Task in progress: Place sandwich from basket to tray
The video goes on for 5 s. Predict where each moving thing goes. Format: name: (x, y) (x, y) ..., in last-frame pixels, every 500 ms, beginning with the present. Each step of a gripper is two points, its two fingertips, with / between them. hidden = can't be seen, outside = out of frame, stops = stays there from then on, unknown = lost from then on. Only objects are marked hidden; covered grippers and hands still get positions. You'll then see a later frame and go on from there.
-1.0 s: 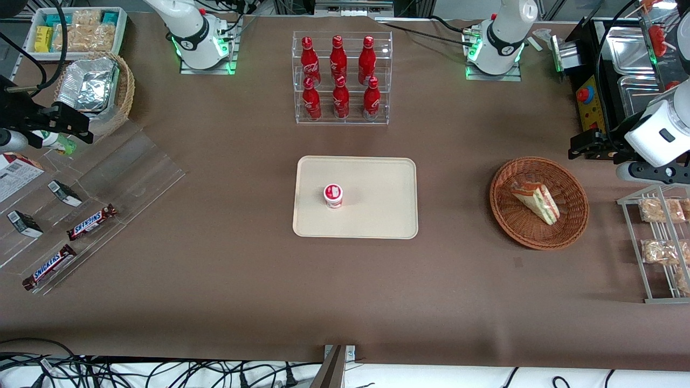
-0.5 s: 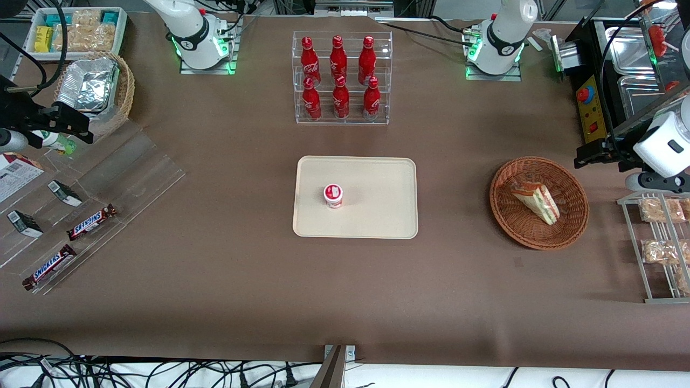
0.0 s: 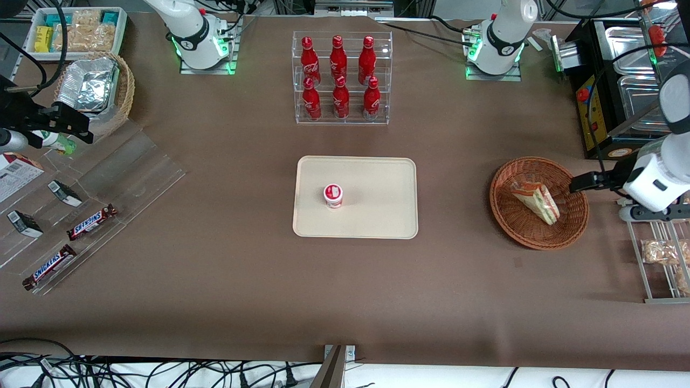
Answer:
wrapped triangular sandwich: (538, 202) (538, 202) (538, 202) (538, 202) (538, 202) (538, 202) (537, 204) (539, 204) (513, 202) (470, 197) (425, 190)
gripper: (572, 189)/(609, 187) (555, 201)/(586, 192) (542, 204)/(568, 191) (532, 204)/(554, 189) (527, 202)/(548, 188) (526, 202)/(543, 190) (530, 200)/(537, 195) (540, 195)/(546, 193) (514, 194)/(520, 192) (459, 179)/(466, 179) (417, 165)/(423, 167)

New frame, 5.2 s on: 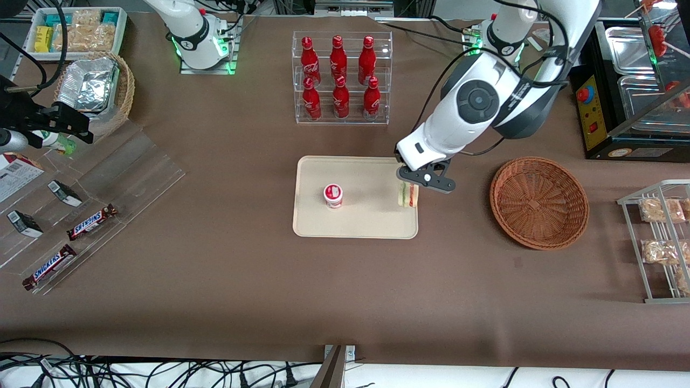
wrapped triangular sandwich: (408, 188) (395, 190) (388, 192) stops
gripper: (408, 167)/(414, 169) (392, 174)/(398, 176) (384, 180)/(390, 181) (383, 182)/(389, 183) (378, 181)/(394, 184) (383, 191)/(414, 193) (428, 203)/(463, 197) (455, 207)/(491, 198) (473, 201)/(510, 192) (531, 172)/(570, 170) (555, 144)/(598, 144)

